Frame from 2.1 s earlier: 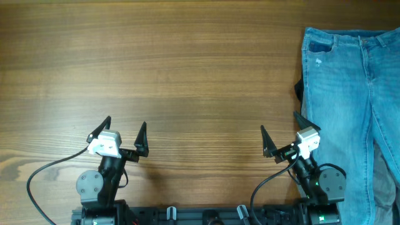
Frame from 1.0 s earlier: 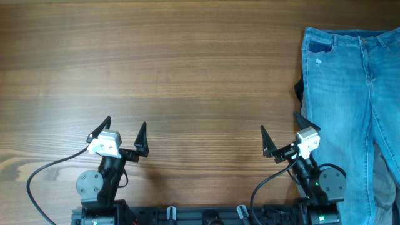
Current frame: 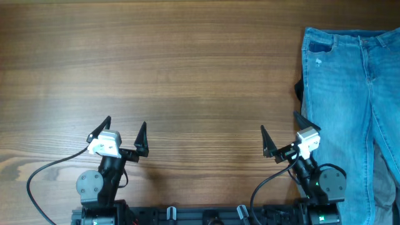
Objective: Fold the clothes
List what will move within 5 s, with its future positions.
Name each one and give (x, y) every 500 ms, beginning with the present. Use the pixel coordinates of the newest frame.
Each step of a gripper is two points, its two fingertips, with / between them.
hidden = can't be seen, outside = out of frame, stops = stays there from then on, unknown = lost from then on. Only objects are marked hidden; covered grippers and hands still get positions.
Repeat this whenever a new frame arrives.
light blue jeans: (354, 122) (354, 122) (354, 122) (354, 122) (354, 122) (355, 122) (356, 121) (309, 128) (209, 127) (209, 127) (200, 127)
robot's left gripper: (111, 117)/(143, 122) (117, 114)/(149, 123) (105, 107)/(137, 109) (111, 99)/(141, 94) (115, 95)/(142, 89) (115, 93)/(142, 87) (114, 93)/(142, 86) (78, 73)/(111, 64) (48, 73)/(84, 61) (128, 50)/(142, 50) (136, 65)/(137, 65)
robot's right gripper: (262, 126)/(293, 112) (257, 130)/(287, 112) (256, 112)/(281, 99) (272, 52)/(298, 60) (297, 66)/(318, 72) (306, 81)/(315, 83) (321, 54)/(322, 54) (216, 28)/(217, 28) (175, 63)/(205, 53) (242, 18)/(272, 24) (238, 28)/(267, 34)

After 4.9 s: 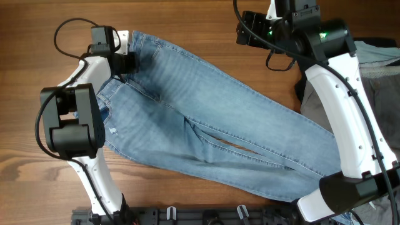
light blue jeans: (209, 127) (165, 126) (136, 131) (136, 131) (141, 127) (161, 115) (162, 114) (147, 111) (138, 111) (135, 108) (130, 105)
robot's left gripper: (133, 64)/(139, 63) (62, 95)/(63, 94) (48, 91)/(55, 84) (87, 89)/(98, 81) (80, 90)/(96, 80) (80, 90)/(97, 79) (88, 88)/(88, 88) (72, 66)/(72, 66) (38, 85)/(38, 85) (31, 88)/(31, 88) (8, 86)/(28, 68)
robot's right gripper: (238, 28)/(267, 34) (238, 29)/(267, 33) (240, 51)/(243, 51) (232, 66)/(232, 67) (267, 50)/(281, 60) (296, 40)/(298, 41) (275, 33)/(288, 43) (224, 49)/(241, 55) (226, 62)/(246, 67) (227, 58)/(246, 64) (236, 61)/(258, 68)

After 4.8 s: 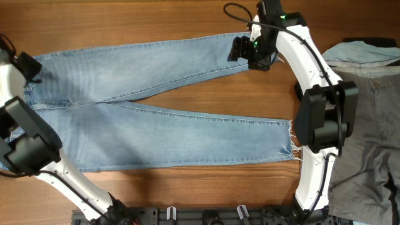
robot's left gripper: (26, 75)/(33, 68) outside outside/(3, 166) (7, 174)/(11, 159) (9, 169)/(12, 160) (5, 172)/(11, 155) (6, 171)/(11, 153) (6, 173)/(12, 152) (9, 175)/(16, 149) stops
robot's right gripper: (228, 60)/(248, 67) (263, 82)/(293, 89) (248, 100)/(274, 109) (244, 93)/(270, 106) (268, 101)/(291, 118) (264, 125)/(288, 148) (271, 148)/(282, 172) (278, 143)/(291, 165) (280, 147)/(285, 154) (280, 144)/(292, 155) (280, 160)/(288, 169)

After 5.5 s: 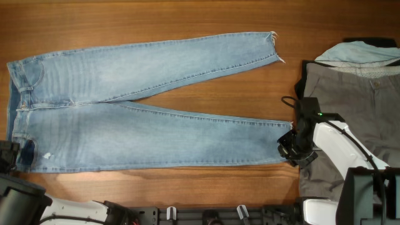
light blue jeans: (131, 106) (130, 105) (129, 104) (127, 102) (120, 95) (117, 86) (118, 78) stops
robot's left gripper: (10, 177)/(18, 148) (10, 177)/(18, 148) (5, 173)/(11, 152) (10, 170)/(14, 157) outside outside outside outside outside outside outside
robot's right gripper: (283, 156)/(288, 162) (281, 144)/(282, 144) (276, 128)/(276, 128) (275, 127)/(276, 127) (283, 90)/(283, 90) (287, 47)/(287, 48) (276, 45)/(276, 45) (269, 45)/(269, 45) (274, 45)/(275, 46) (267, 34)/(277, 50) (252, 44)/(269, 53)

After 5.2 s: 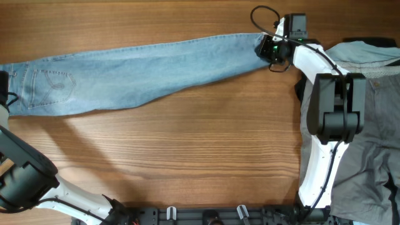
light blue jeans: (119, 75) (122, 80) (124, 83) (124, 82) (125, 80) (125, 78) (127, 76) stops
robot's left gripper: outside (8, 92)/(11, 78) (10, 93)/(13, 79) (10, 93)/(13, 79) (9, 93)/(13, 79) (9, 92)/(12, 79) (9, 92)/(12, 78) (14, 91)/(18, 76) outside/(3, 32) (16, 63)/(37, 53) (44, 82)/(57, 75)
robot's right gripper: (256, 50)/(259, 52) (258, 57)/(274, 66) (267, 61)/(277, 65) (267, 65)/(267, 65) (265, 49)/(265, 49) (259, 30)/(259, 30) (273, 36)/(278, 39) (257, 42)/(269, 51) outside (268, 49)/(281, 52) (271, 51)/(280, 52)

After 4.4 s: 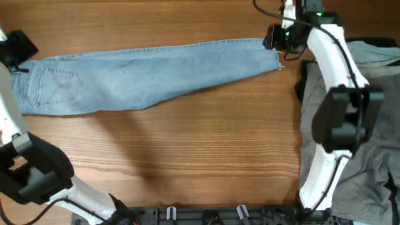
light blue jeans: (129, 76) (129, 76) (133, 73) (138, 71) (134, 73) (130, 76) (168, 69) (234, 56) (240, 58) (245, 59) (241, 61)
robot's left gripper: (11, 57)/(31, 45) (36, 75)/(50, 68) (52, 95)/(60, 90) (43, 99)/(51, 91) (42, 99)/(54, 87) (35, 93)/(48, 81) (29, 78)/(45, 66) (28, 60)/(47, 49) (31, 65)/(50, 54) (32, 65)/(51, 54) (37, 64)/(55, 53)
robot's right gripper: (264, 44)/(278, 46) (272, 50)/(283, 52) (264, 42)/(265, 42) (267, 21)/(268, 21) (269, 44)/(286, 52) (250, 55)/(251, 55) (347, 26)/(348, 26) outside outside outside outside

